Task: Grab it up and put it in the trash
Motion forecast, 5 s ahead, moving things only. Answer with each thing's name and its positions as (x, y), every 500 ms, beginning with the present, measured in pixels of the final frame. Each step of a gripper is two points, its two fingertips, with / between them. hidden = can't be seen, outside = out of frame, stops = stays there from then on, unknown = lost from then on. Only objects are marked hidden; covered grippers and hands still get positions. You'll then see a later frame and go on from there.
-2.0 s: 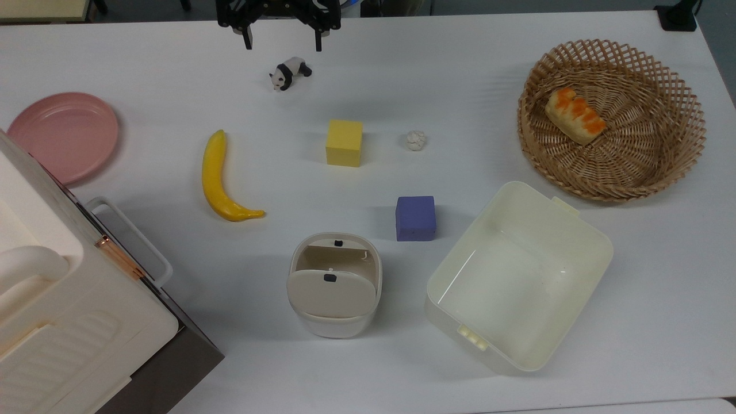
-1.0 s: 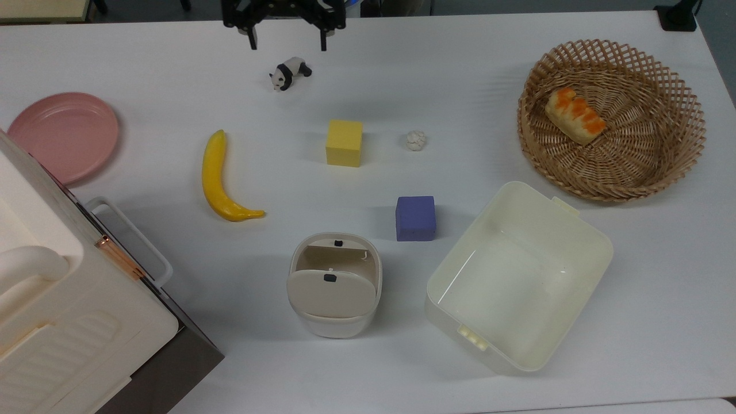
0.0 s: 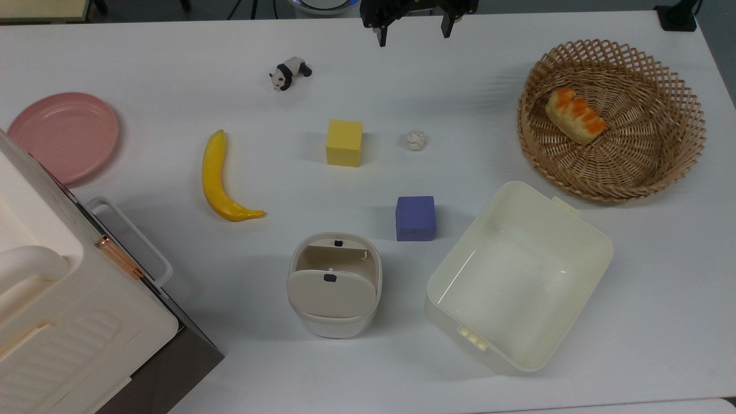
small crumpled white paper ball: (415, 140) (415, 140) (415, 140) (415, 140) (415, 140) (416, 141) (419, 141) (421, 137) (423, 126) (422, 88) (421, 45)
gripper: (383, 42)/(441, 35) (385, 66)/(439, 58) (392, 123)/(441, 115) (401, 137)/(445, 128) (398, 146)/(439, 138) (409, 152)/(431, 148) (412, 152)/(430, 148) (415, 151)/(427, 148) (416, 141)/(428, 138) (417, 108)/(430, 105) (411, 49)/(426, 46)

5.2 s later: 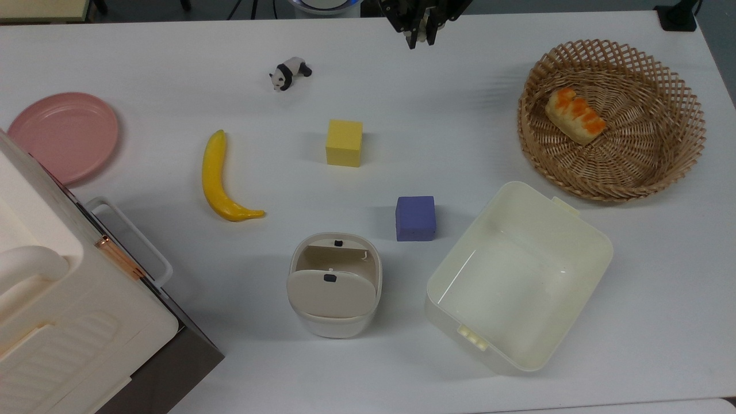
small crumpled white paper ball: (421, 30) (399, 36) (351, 40) (329, 44) (332, 78) (334, 127) (335, 179) (336, 230) (341, 259) (329, 274) (326, 274)
gripper: (411, 45)/(427, 42) (390, 51)/(406, 48) (342, 58)/(358, 57) (319, 62)/(336, 61) (322, 94)/(341, 93) (324, 144)/(343, 144) (324, 198)/(344, 198) (325, 247)/(346, 249) (333, 274)/(355, 276) (317, 269)/(372, 275) (313, 266)/(374, 274)

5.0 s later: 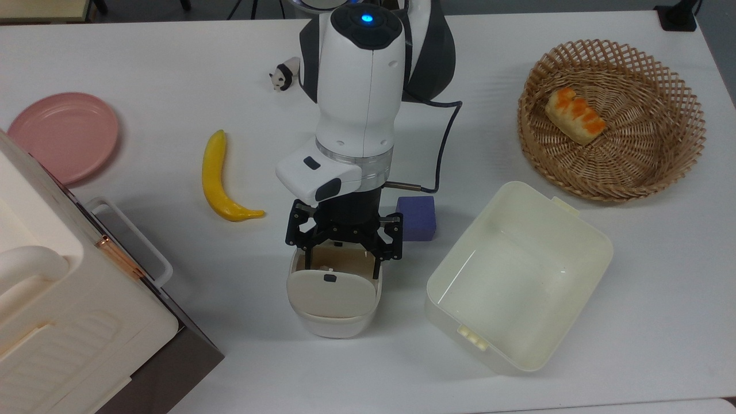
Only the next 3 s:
gripper: (312, 266)/(374, 274) (305, 239)/(373, 249) (294, 147)/(363, 158) (306, 89)/(370, 96) (304, 55)/(366, 58) (295, 52)/(355, 54) (282, 52)/(343, 56)

